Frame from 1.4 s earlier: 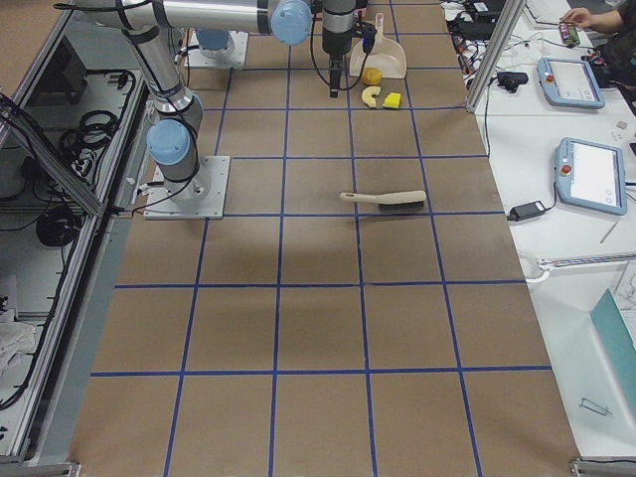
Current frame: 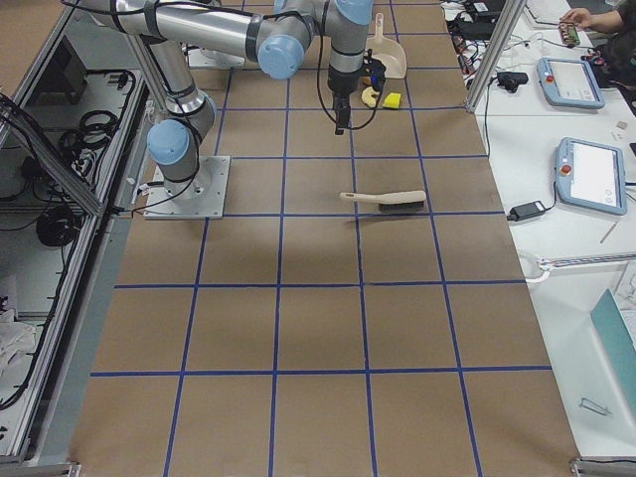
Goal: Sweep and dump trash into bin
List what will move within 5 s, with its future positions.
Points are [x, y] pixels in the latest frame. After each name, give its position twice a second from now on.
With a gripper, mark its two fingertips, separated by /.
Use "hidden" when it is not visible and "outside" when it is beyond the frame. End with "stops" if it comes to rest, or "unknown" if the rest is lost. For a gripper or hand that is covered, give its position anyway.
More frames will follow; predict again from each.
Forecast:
beige hand brush with black bristles: [390, 200] [390, 200] [390, 200] [390, 200] [390, 200] [390, 200] [390, 200] [391, 195] [395, 182] [399, 169] [397, 158]
robot's right gripper: [336, 111]/[339, 134] [336, 139]/[338, 163] [343, 163]/[345, 187] [348, 179]/[350, 203] [349, 186]/[351, 209] [348, 189]/[350, 211] [349, 194]/[350, 208] [350, 197]/[351, 203] [355, 187]/[356, 194] [358, 171]/[360, 177] [359, 156]/[360, 163]

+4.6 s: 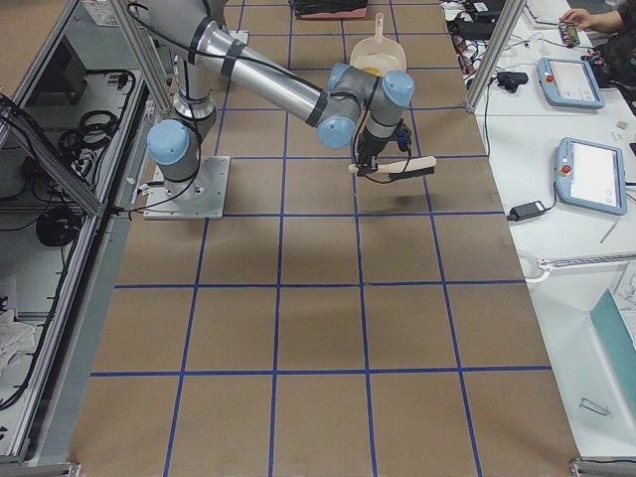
beige hand brush with black bristles: [399, 167] [397, 156] [394, 145] [391, 136] [387, 126] [384, 117] [382, 114] [380, 111] [378, 109] [376, 107] [374, 105]
robot's left gripper: outside outside outside outside [388, 9]/[367, 13] [391, 24]/[371, 25] [389, 29]/[370, 30] [385, 31]/[374, 31] [381, 31]/[379, 31] stops
robot's right gripper: [358, 168]/[360, 174] [358, 154]/[360, 160] [354, 144]/[355, 150] [349, 132]/[349, 138] [347, 121]/[347, 127] [345, 112]/[345, 117] [345, 109]/[345, 115] [344, 102]/[343, 108] [343, 101]/[342, 106] [340, 101]/[340, 106] [338, 98]/[337, 103]

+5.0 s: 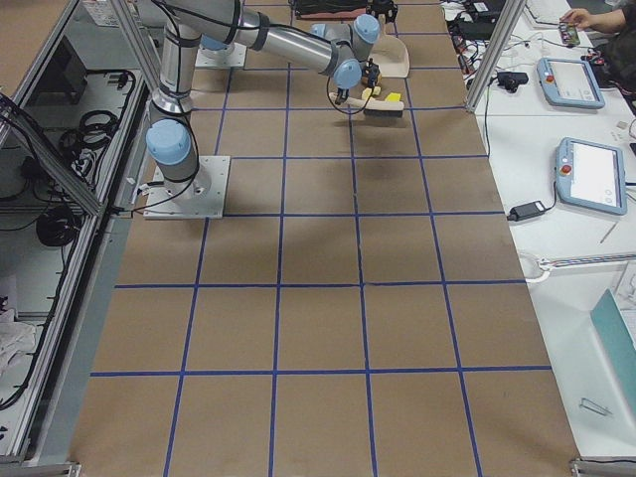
beige hand brush with black bristles: [374, 105] [371, 103] [371, 95] [371, 86] [371, 77] [371, 69] [371, 61] [370, 54] [370, 55] [371, 58] [373, 61]
yellow sponge piece: [393, 99] [393, 98] [393, 94] [394, 87] [394, 81] [393, 77] stops
pale curved peel piece: [370, 95] [371, 94] [371, 89] [373, 81] [374, 77] hidden hidden [377, 68] stops
orange round food piece: [371, 76] [371, 76] [371, 73] [367, 70] [362, 67] [361, 65] stops
robot's right gripper: [338, 98]/[337, 103] [336, 94]/[335, 99] [335, 86]/[334, 91] [337, 77]/[336, 82] [337, 68]/[336, 73] [338, 61]/[336, 66] [340, 51]/[338, 56] [339, 41]/[337, 46] [339, 44]/[337, 49] [339, 48]/[337, 53] [339, 53]/[337, 57]

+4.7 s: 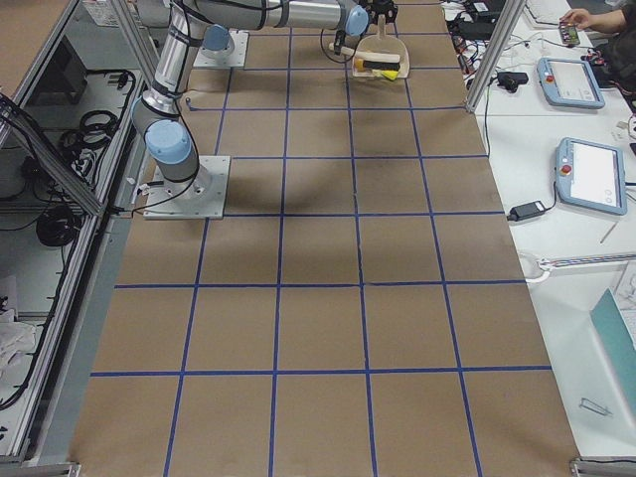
beige hand brush with black bristles: [372, 59] [373, 62] [381, 72] [389, 83] [395, 94] [399, 107] [403, 121] [407, 139] [408, 153] [408, 166] [407, 174]
robot's right gripper: [339, 50]/[337, 54] [339, 55]/[337, 60] [342, 63]/[341, 67] [349, 78]/[348, 82] [357, 89]/[357, 94] [360, 104]/[360, 108] [363, 119]/[363, 124] [366, 139]/[367, 144] [368, 152]/[369, 158] [367, 166]/[368, 172] [366, 171]/[367, 177]

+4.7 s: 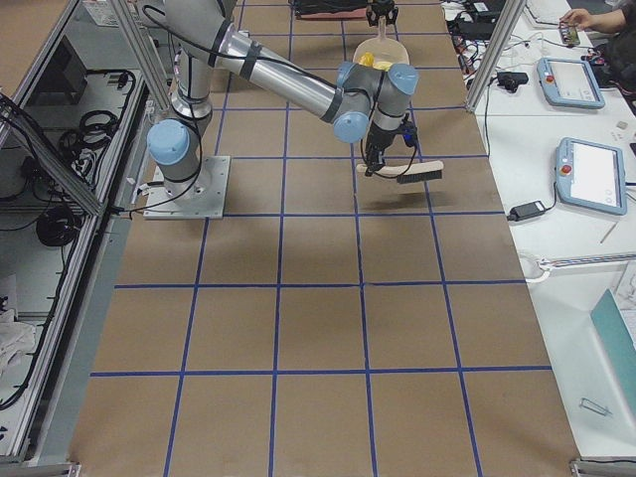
beige hand brush with black bristles: [407, 171] [406, 176] [405, 182] [404, 187] [403, 191] [403, 195] [402, 196] stops
beige dustpan: [382, 54] [385, 52] [389, 51] [389, 46] [387, 37] [384, 27] hidden hidden hidden hidden hidden
yellow sponge piece: [393, 70] [397, 68] [400, 67] [401, 62] [399, 52] [396, 42] hidden hidden hidden hidden hidden
pale curved peel piece: [381, 67] [385, 64] [389, 62] [389, 56] [387, 47] [384, 37] hidden hidden hidden hidden hidden
orange round food piece: [367, 62] [369, 60] [372, 59] [372, 54] [369, 45] [366, 35] hidden hidden hidden hidden hidden
robot's left gripper: [383, 33]/[381, 33] [383, 33]/[381, 33] [386, 31]/[384, 31] [388, 29]/[386, 30] [387, 23]/[385, 24] [381, 11]/[379, 12] outside outside outside outside outside
robot's right gripper: [366, 170]/[368, 175] [365, 172]/[367, 178] [365, 178]/[366, 183] [363, 183]/[363, 189] [363, 189]/[363, 195] [362, 191]/[362, 197] [361, 192]/[362, 198] stops

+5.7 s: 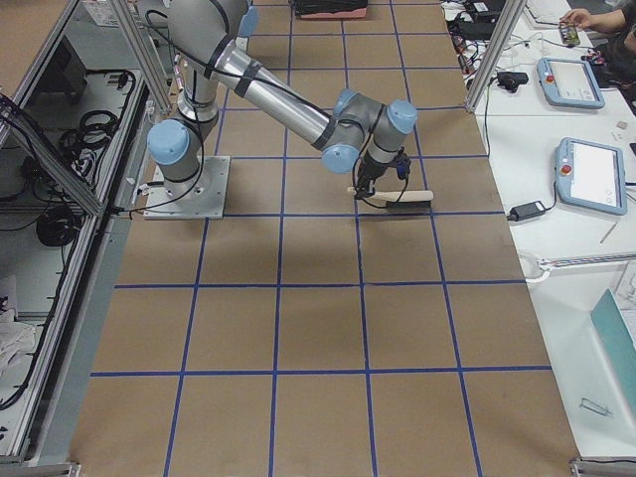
robot's left gripper: outside outside outside outside outside outside outside outside outside outside [380, 0]/[378, 0]
robot's right gripper: [357, 192]/[357, 199] [356, 192]/[356, 199] [355, 189]/[356, 202] [357, 181]/[359, 199] [360, 152]/[362, 175] [353, 113]/[357, 134] [347, 89]/[350, 109] [343, 82]/[347, 101] [342, 79]/[347, 98] [343, 77]/[348, 96] [338, 74]/[343, 94]

